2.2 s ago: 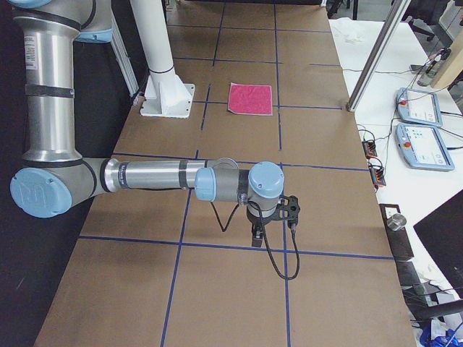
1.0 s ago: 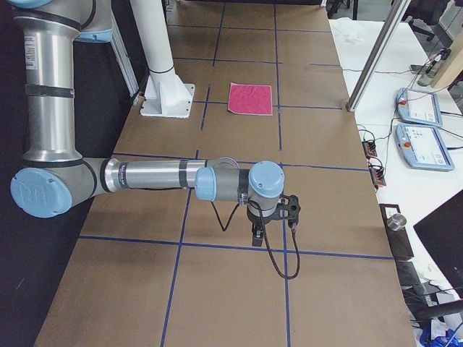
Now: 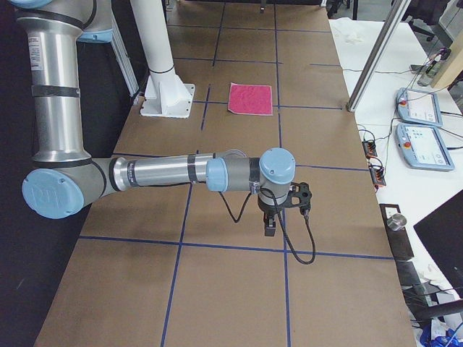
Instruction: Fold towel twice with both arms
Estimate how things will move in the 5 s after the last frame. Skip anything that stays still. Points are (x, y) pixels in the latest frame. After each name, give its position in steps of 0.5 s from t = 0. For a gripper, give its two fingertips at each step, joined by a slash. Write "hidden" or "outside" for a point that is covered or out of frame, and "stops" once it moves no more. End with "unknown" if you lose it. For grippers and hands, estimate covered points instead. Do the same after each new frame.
robot's left gripper: (262, 9)/(261, 16) (254, 33)/(255, 40) (240, 55)/(243, 63) (236, 74)/(239, 81) (234, 83)/(237, 88) (233, 83)/(235, 88) stops
robot's right gripper: (268, 205)/(268, 230) (272, 189)/(271, 213) (275, 158)/(272, 178) (268, 133)/(262, 151) (264, 125)/(258, 142) (264, 124)/(258, 140) (264, 123)/(258, 140) (264, 123)/(258, 140) (263, 121)/(257, 138) (255, 108)/(248, 123) (237, 100)/(231, 113)

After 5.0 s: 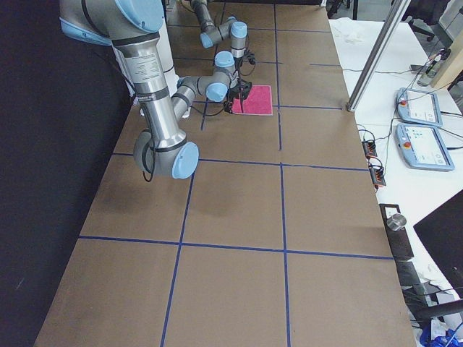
pink and grey towel: (250, 99) (250, 99) (250, 99) (250, 99) (252, 99) (254, 99) (256, 99) (259, 99) (260, 100) stops
robot's left gripper: (233, 87)/(233, 87) (233, 86)/(233, 87) (233, 86)/(233, 86) (233, 86)/(233, 86) (233, 86)/(233, 86) (238, 84)/(238, 84) (244, 82)/(244, 82) (250, 83)/(250, 83) (253, 84)/(253, 84) (259, 82)/(259, 82) (268, 84)/(270, 85)
robot's right gripper: (238, 100)/(231, 113) (231, 100)/(225, 112) (233, 104)/(228, 113) (233, 107)/(229, 114) (231, 111)/(231, 111) (235, 107)/(235, 107) (244, 104)/(244, 104) (252, 106)/(252, 106) (257, 107)/(257, 107) (263, 108)/(263, 108) (275, 109)/(275, 111)

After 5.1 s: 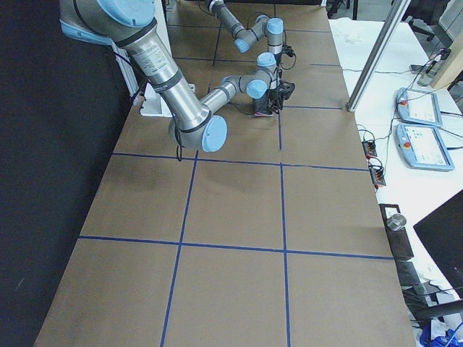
robot's left gripper: (271, 81)/(275, 85) (271, 75)/(278, 82) (260, 79)/(267, 84) (252, 85)/(259, 91) (252, 86)/(258, 91) (254, 86)/(258, 90) (257, 87)/(257, 87) (261, 87)/(261, 87) (265, 103)/(265, 103) (258, 112)/(258, 112) (257, 114)/(259, 116)
robot's right gripper: (280, 110)/(278, 113) (292, 104)/(285, 117) (295, 104)/(287, 118) (292, 109)/(285, 123) (292, 109)/(285, 123) (291, 110)/(285, 124) (291, 112)/(284, 126) (282, 119)/(277, 134) (267, 134)/(262, 149) (261, 139)/(258, 155) (262, 140)/(258, 156)

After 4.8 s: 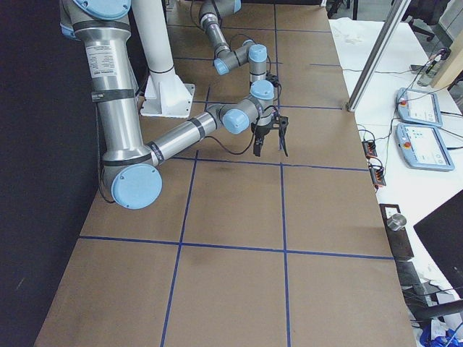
robot's left gripper: (257, 114)/(257, 115) (260, 109)/(266, 114) (269, 85)/(278, 91) (271, 48)/(276, 54) (271, 13)/(272, 20) outside/(267, 2) outside outside stops
robot's right gripper: (262, 140)/(258, 155) (262, 140)/(258, 156) (266, 143)/(264, 160) (272, 159)/(275, 178) (263, 188)/(267, 211) (245, 212)/(246, 238) (244, 219)/(246, 245) (244, 222)/(246, 249) stops

